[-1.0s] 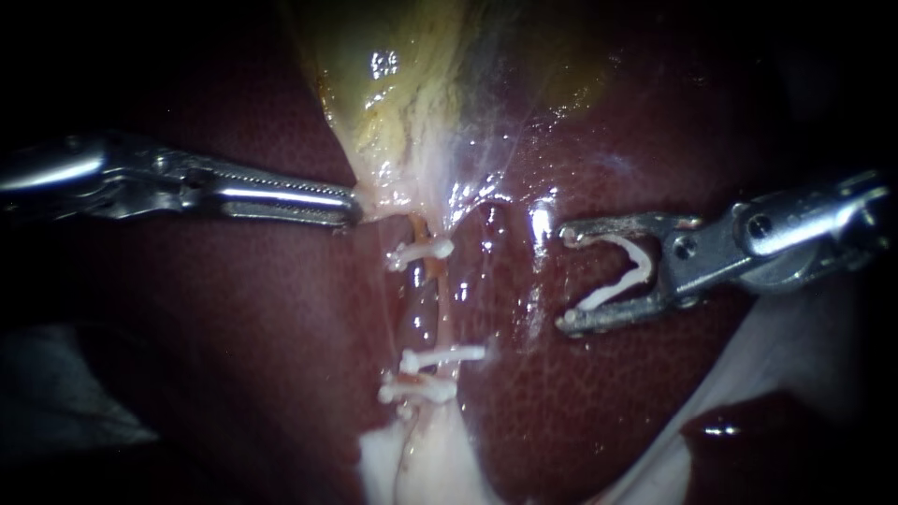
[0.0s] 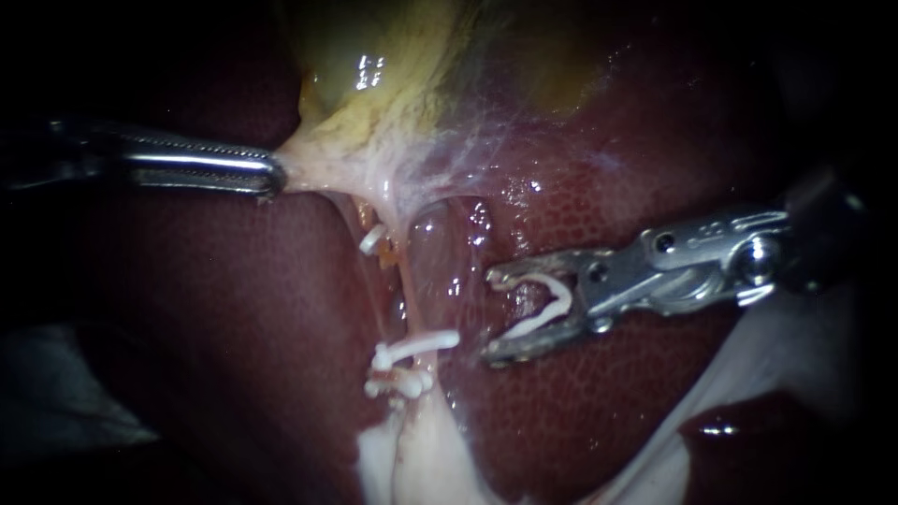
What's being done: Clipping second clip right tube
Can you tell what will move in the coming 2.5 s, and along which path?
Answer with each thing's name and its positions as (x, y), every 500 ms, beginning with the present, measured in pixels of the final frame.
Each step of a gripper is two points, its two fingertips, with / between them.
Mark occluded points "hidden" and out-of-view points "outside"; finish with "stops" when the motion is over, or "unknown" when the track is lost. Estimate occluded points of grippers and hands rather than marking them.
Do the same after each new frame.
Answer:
white surgical clip: (539, 304) (465, 317) (428, 336) (420, 349) stops
right gripper: (490, 276)/(485, 356) (421, 297)/(413, 360) (382, 316)/(377, 377) (367, 342)/(370, 388) (365, 357)/(368, 376) (368, 358)/(372, 377)

